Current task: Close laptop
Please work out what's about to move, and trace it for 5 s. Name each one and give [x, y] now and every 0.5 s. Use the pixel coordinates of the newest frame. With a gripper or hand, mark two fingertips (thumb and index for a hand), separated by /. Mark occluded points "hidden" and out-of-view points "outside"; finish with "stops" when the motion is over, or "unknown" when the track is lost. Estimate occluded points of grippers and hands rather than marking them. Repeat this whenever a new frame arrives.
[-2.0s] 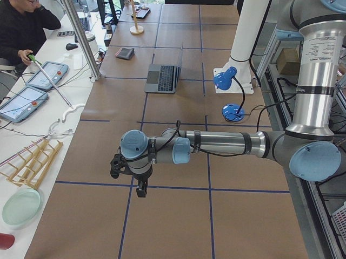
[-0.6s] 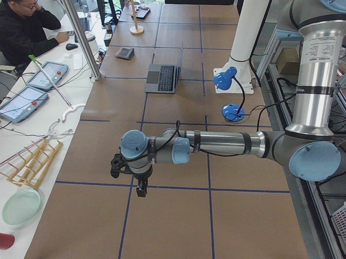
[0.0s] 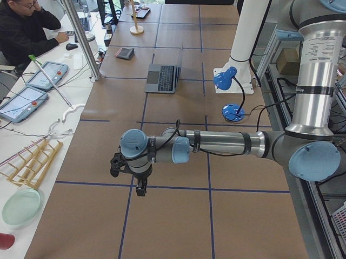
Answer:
hand on the right: [35, 9]/[35, 4] [35, 9]/[34, 4] [35, 9]/[34, 4] [35, 9]/[34, 4] [36, 18]/[37, 15] [39, 27]/[40, 27] [41, 37]/[43, 39] stops
robot's left gripper: [144, 191]/[147, 171] [142, 177]/[145, 158] [149, 149]/[151, 133] [158, 128]/[159, 118] [168, 108]/[168, 104] [175, 98]/[176, 95] [184, 93]/[184, 93] [193, 90]/[193, 90] [193, 82]/[193, 82] stops
robot's right gripper: [181, 2]/outside [180, 2]/outside outside [177, 1]/[177, 0] [180, 9]/[179, 8] [180, 25]/[180, 25] [186, 36]/[186, 36] [190, 44]/[190, 44] [192, 52]/[192, 52] [191, 56]/[191, 56] [191, 56]/[191, 56]

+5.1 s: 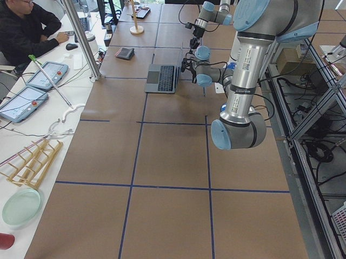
robot's left gripper: [194, 80]/[194, 80] [191, 80]/[191, 80] [187, 77]/[187, 77] [183, 76]/[183, 76] [176, 72]/[176, 72] [172, 71]/[172, 71] [171, 72]/[171, 72] [163, 75]/[163, 75] [158, 76]/[158, 76] [153, 77]/[153, 77] [150, 80]/[150, 80]
robot's right gripper: [191, 56]/[191, 56] [190, 56]/[190, 56] [188, 55]/[188, 55] [184, 56]/[184, 56] [180, 55]/[180, 55] [172, 56]/[172, 56] [163, 56]/[163, 56] [160, 58]/[160, 58] [158, 60]/[158, 60] [154, 62]/[154, 62] [153, 64]/[153, 64]

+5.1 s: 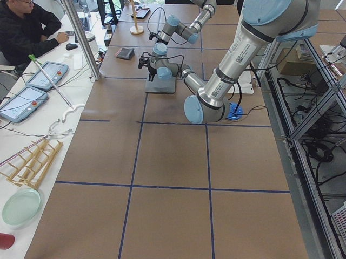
robot's left gripper: [150, 81]/[150, 81] [149, 85]/[149, 85] [148, 86]/[148, 86] [146, 83]/[146, 83] [143, 87]/[144, 81] [136, 97]/[139, 85] [141, 115]/[144, 103] [141, 155]/[145, 138] [144, 181]/[148, 162] [148, 186]/[151, 166] [149, 187]/[152, 167]
robot's right gripper: [153, 64]/[153, 64] [151, 66]/[151, 66] [150, 65]/[150, 65] [149, 64]/[149, 64] [149, 56]/[149, 56] [155, 38]/[155, 35] [168, 23]/[167, 17] [173, 12]/[171, 7] [174, 7]/[172, 3] [177, 6]/[176, 2] [177, 4]/[177, 0]

